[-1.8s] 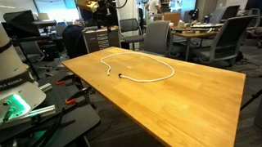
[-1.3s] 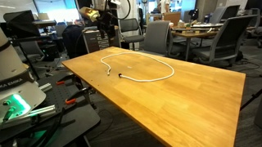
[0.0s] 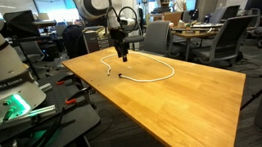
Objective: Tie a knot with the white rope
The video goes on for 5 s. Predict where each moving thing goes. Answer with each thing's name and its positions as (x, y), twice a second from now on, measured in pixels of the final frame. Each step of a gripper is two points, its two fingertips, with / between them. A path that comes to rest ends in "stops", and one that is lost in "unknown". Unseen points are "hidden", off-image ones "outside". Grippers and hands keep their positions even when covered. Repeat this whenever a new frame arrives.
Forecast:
white rope: (137, 67) (137, 67) (137, 67) (137, 67) (136, 67) (134, 65) (127, 61) (116, 60) (114, 60) stops
gripper: (125, 61)/(120, 58) (126, 73)/(123, 68) (132, 75)/(130, 69) (132, 83)/(132, 77) (133, 82)/(133, 80) (128, 74)/(128, 73) (112, 54)/(111, 53) (90, 43)/(88, 43) (100, 47)/(93, 45) (116, 52)/(106, 53) (116, 58)/(105, 58)

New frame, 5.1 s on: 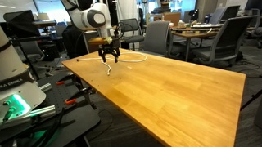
gripper: (116, 62)/(105, 62) (118, 73)/(109, 72) (117, 73)/(115, 73) (115, 59)/(114, 59) (121, 43)/(120, 43) (131, 47)/(131, 47) (138, 48)/(134, 49) (148, 49)/(138, 51) (150, 54)/(139, 53) (149, 56)/(139, 55) (151, 61)/(142, 60)

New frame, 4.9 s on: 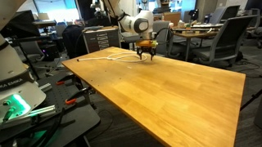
gripper: (151, 60)/(141, 59) (149, 61)/(145, 61) (145, 61)/(144, 61) (130, 51)/(129, 51) (124, 49)/(120, 49) (127, 51)/(119, 49) (132, 52)/(123, 51) (140, 54)/(130, 55) (141, 59)/(135, 59) (144, 56)/(135, 57) (142, 57)/(137, 58)

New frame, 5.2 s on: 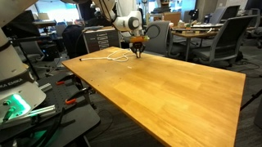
white rope: (115, 56) (115, 55) (122, 52) (127, 47) (127, 46) (126, 45) (128, 52) (131, 65) stops
gripper: (140, 57)/(137, 57) (138, 52)/(136, 52) (145, 35)/(144, 35) (146, 18)/(145, 18) (143, 2)/(143, 2) outside (132, 3)/(132, 3) (122, 35)/(117, 34) (110, 53)/(101, 48) (113, 61)/(103, 57) (124, 57)/(112, 59)

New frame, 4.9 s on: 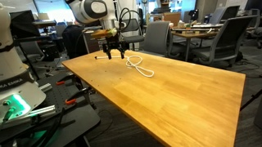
gripper: (122, 58)/(110, 59) (127, 57)/(114, 59) (144, 53)/(132, 60) (151, 51)/(140, 58) (144, 61)/(132, 67) (143, 60)/(132, 65) (143, 61)/(132, 65) (139, 64)/(130, 67) (134, 66)/(132, 67) (135, 65)/(135, 65) (134, 57)/(134, 58)

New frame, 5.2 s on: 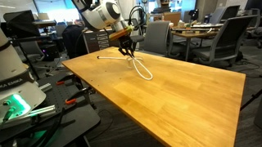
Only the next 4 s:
white rope: (132, 65) (132, 68) (132, 70) stops
gripper: (134, 58)/(133, 58) (133, 62)/(129, 63) (133, 61)/(122, 63) (136, 64)/(123, 68) (139, 70)/(128, 73) (140, 71)/(133, 73) (143, 73)/(138, 75) (145, 73)/(140, 75) (143, 74)/(142, 74)

